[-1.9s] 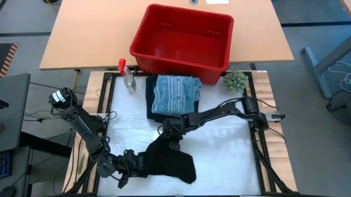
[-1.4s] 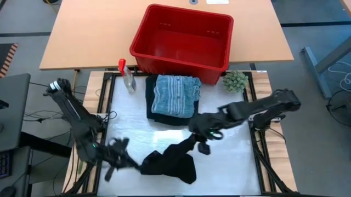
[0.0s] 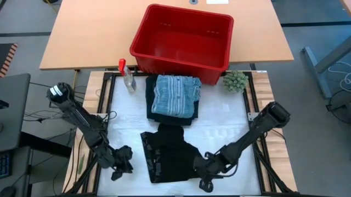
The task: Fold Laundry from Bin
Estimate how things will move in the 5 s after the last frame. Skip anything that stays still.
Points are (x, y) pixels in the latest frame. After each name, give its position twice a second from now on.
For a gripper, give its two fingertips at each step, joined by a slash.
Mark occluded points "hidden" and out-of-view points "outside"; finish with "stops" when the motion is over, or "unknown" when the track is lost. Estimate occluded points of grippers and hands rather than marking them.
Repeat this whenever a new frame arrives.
robot's left gripper: (133, 170)/(133, 172) (145, 163)/(143, 170) (151, 163)/(148, 169) (146, 170)/(143, 176) (144, 172)/(141, 177) (146, 170)/(143, 176) (148, 168)/(145, 174) (146, 169)/(144, 175) (146, 170)/(144, 176) (142, 166)/(140, 172) (146, 146)/(145, 153)
robot's right gripper: (199, 178)/(199, 177) (208, 187)/(209, 183) (183, 185)/(184, 180) (160, 186)/(161, 181) (157, 189)/(158, 183) (158, 189)/(158, 179) (158, 191)/(158, 180) (162, 187)/(162, 186) (170, 181)/(170, 181) (178, 170)/(178, 169) (181, 166)/(181, 165)

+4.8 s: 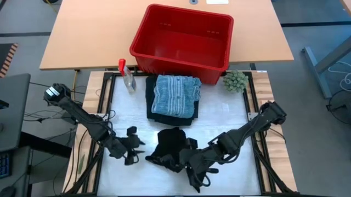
black boxer shorts: (174, 152) (175, 152) (175, 152) (176, 151) (175, 147) (164, 125) (165, 120) (163, 136) (163, 156) (157, 160) (152, 160)
robot's left gripper: (145, 145)/(145, 152) (147, 153)/(144, 162) (156, 158)/(152, 170) (153, 155)/(153, 155) (150, 133)/(150, 133) (128, 109)/(128, 110) (127, 87)/(127, 87) (129, 131)/(129, 131) (128, 160)/(128, 160) (116, 164)/(116, 164) (109, 165)/(110, 172)
robot's right gripper: (179, 167)/(179, 166) (182, 166)/(182, 165) (182, 166)/(182, 165) (183, 166)/(183, 165) (193, 135)/(193, 134) (194, 124)/(194, 123) (189, 101)/(189, 101) (184, 155)/(184, 155) (189, 191)/(189, 186) (191, 195)/(191, 184) (179, 173)/(180, 163)

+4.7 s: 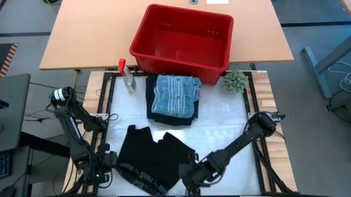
robot's left gripper: (113, 164)/(113, 167) (122, 151)/(124, 158) (133, 133)/(135, 140) (134, 121)/(137, 128) (144, 128)/(145, 134) (145, 164)/(145, 170) (136, 163)/(135, 168) (132, 166)/(130, 171) (131, 168)/(129, 173) (133, 165)/(131, 170) (135, 172)/(135, 173)
robot's right gripper: (184, 182)/(184, 172) (170, 167)/(171, 157) (179, 159)/(181, 151) (185, 167)/(187, 159) (192, 166)/(190, 156) (196, 162)/(192, 154) (195, 158)/(191, 150) (194, 156)/(191, 148) (191, 153)/(189, 144) stops

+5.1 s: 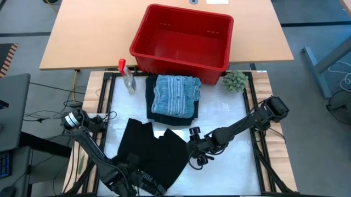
black boxer shorts: (151, 158) (151, 158) (151, 158) (151, 158) (151, 158) (152, 160) (153, 163) (154, 160) (155, 155) (156, 154) (158, 153)
robot's left gripper: (134, 173)/(134, 173) (138, 181)/(138, 181) (143, 175)/(145, 181) (143, 163)/(146, 169) (141, 169)/(146, 173) (139, 177)/(144, 181) (138, 179)/(142, 182) (140, 178)/(140, 178) (137, 169)/(138, 169) (140, 165)/(146, 170) (142, 163)/(148, 168)
robot's right gripper: (190, 152)/(188, 143) (186, 154)/(185, 145) (177, 151)/(176, 142) (177, 154)/(175, 145) (169, 150)/(166, 141) (153, 153)/(149, 146) (157, 156)/(151, 150) (161, 150)/(161, 150) (158, 139)/(158, 139) (160, 139)/(160, 139) (161, 141)/(159, 137)

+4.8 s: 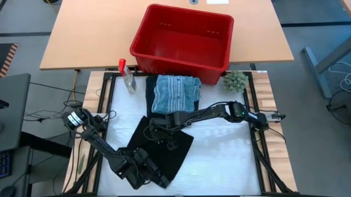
black boxer shorts: (157, 153) (159, 154) (159, 154) (159, 154) (158, 151) (156, 149) (160, 153) (195, 168) (181, 152) (188, 156) (189, 156)
robot's left gripper: (143, 160)/(149, 166) (141, 165)/(142, 166) (142, 166)/(142, 166) (142, 167)/(142, 167) (142, 165)/(142, 165) (140, 160)/(140, 160) (147, 166)/(147, 166) (154, 173)/(154, 173) (166, 157)/(168, 161) (179, 149)/(179, 160) (181, 150)/(182, 160)
robot's right gripper: (160, 140)/(159, 138) (162, 140)/(160, 136) (163, 143)/(158, 136) (165, 145)/(160, 137) (165, 140)/(165, 140) (165, 135)/(165, 135) (177, 134)/(177, 134) (196, 163)/(196, 163) (191, 149)/(191, 148) (195, 150)/(195, 150) (195, 150)/(195, 150)

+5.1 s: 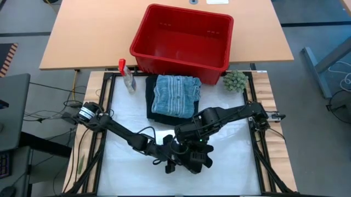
black boxer shorts: (190, 156) (191, 155) (174, 171) (170, 167) (167, 161) (165, 160) (163, 160) stops
robot's left gripper: (181, 151)/(182, 161) (181, 153)/(181, 153) (161, 173)/(161, 173) (153, 173)/(153, 173) (146, 160)/(146, 160) (142, 158)/(141, 160) (144, 155)/(142, 161) (150, 178)/(147, 186) (151, 178)/(148, 185) (148, 170)/(145, 177) (149, 169)/(146, 176)
robot's right gripper: (195, 151)/(195, 150) (196, 149)/(196, 149) (211, 162)/(211, 162) (189, 158)/(189, 157) (182, 145)/(182, 141) (191, 157)/(190, 148) (186, 167)/(186, 157) (184, 164)/(184, 154) (187, 170)/(186, 160) stops

